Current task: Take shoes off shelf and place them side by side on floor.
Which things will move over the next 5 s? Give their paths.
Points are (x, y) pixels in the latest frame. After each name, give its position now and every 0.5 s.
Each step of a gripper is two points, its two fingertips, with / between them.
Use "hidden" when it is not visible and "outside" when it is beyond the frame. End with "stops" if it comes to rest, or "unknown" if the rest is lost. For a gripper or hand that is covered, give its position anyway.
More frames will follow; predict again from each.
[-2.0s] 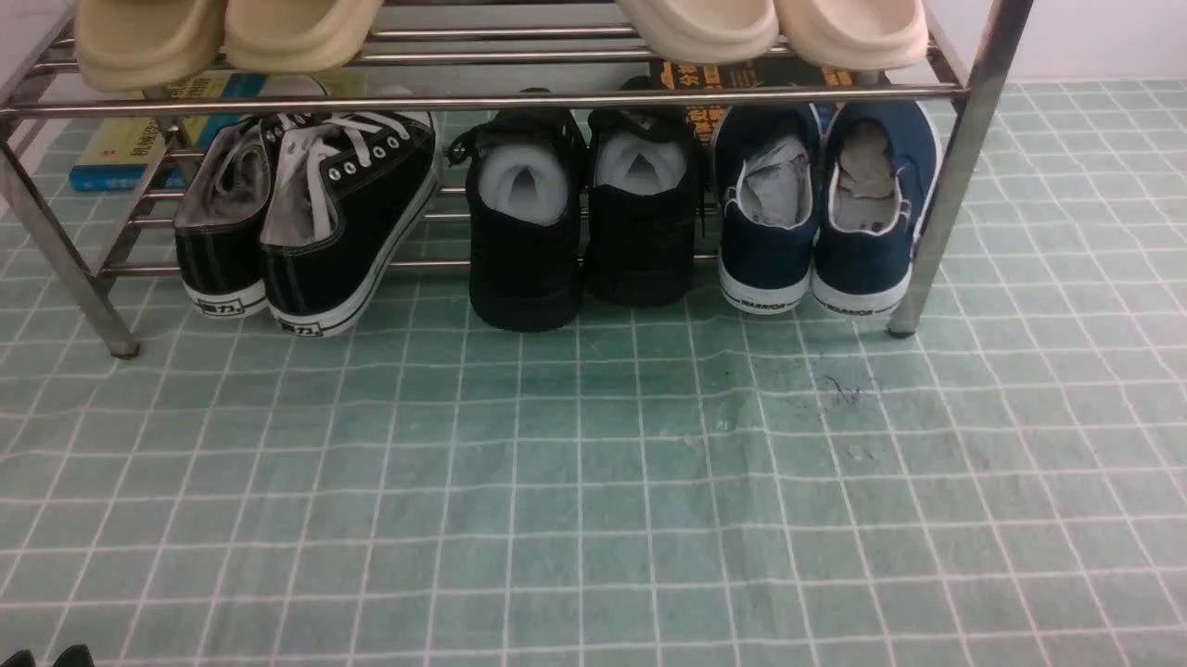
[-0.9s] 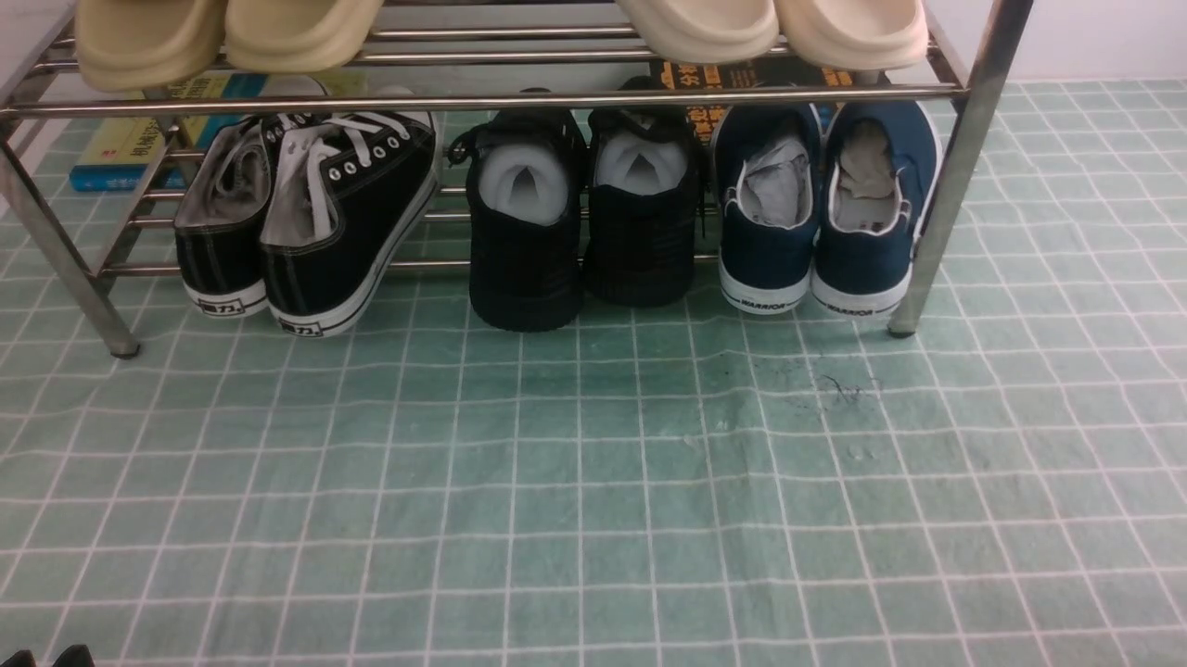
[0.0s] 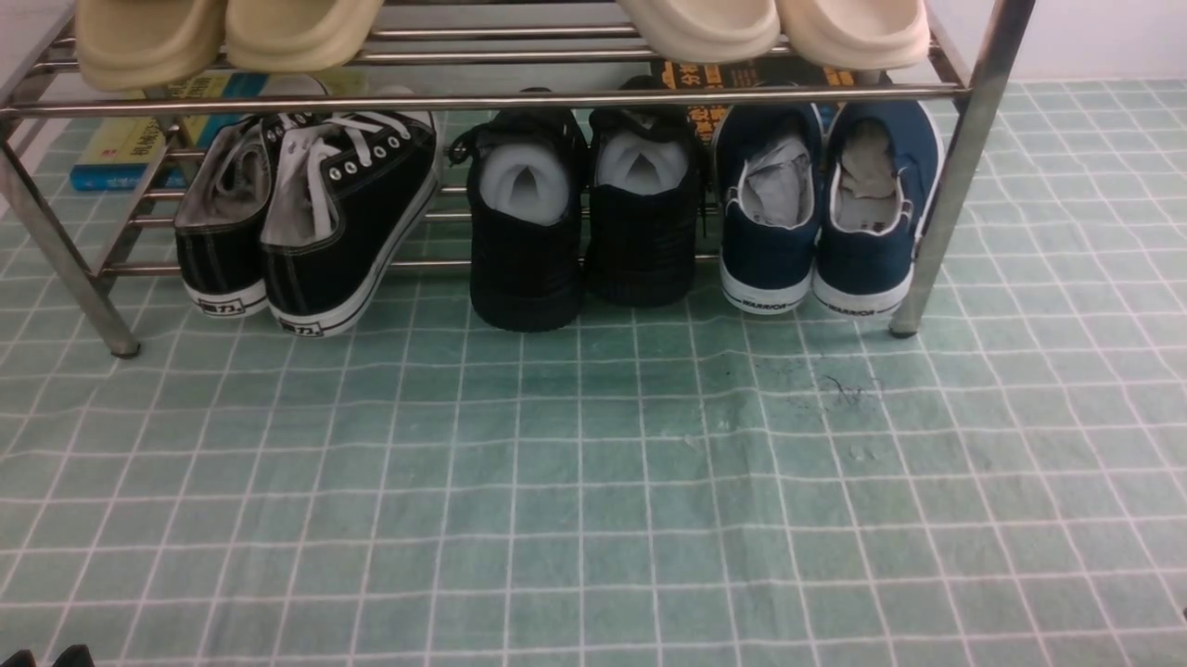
navy slip-on shoe: (766, 204) (766, 204) (766, 204) (766, 204) (766, 204) (772, 193) (766, 225) (749, 305) (731, 394) (718, 465) (718, 482)
robot's right gripper: outside outside (871, 463)/(889, 459) (735, 216)/(799, 207) (708, 227)/(759, 215) (742, 207)/(750, 205) (739, 212)/(749, 211) (662, 593)/(674, 586) (677, 482)/(687, 479) (638, 520)/(690, 505) (804, 280)/(805, 279)

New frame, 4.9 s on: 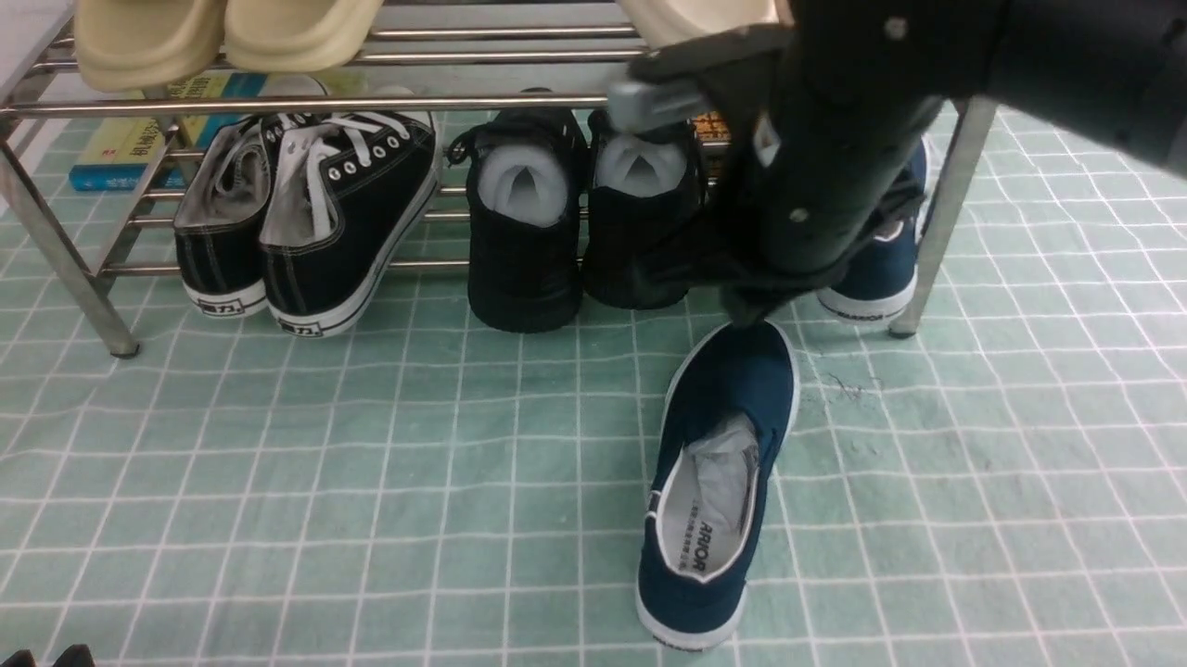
navy slip-on shoe: (874, 204) (874, 204) (860, 216) (930, 305) (924, 444) (867, 451) stops
robot's right gripper: (718, 331)/(738, 324) (822, 230)/(871, 222) (814, 253)/(833, 249) (865, 303)/(871, 301) (880, 479)/(886, 477) (811, 514)/(844, 513) (889, 412)/(924, 405) (1108, 455)/(1108, 455) (1019, 527)/(1019, 526) (1096, 545)/(1097, 544) outside

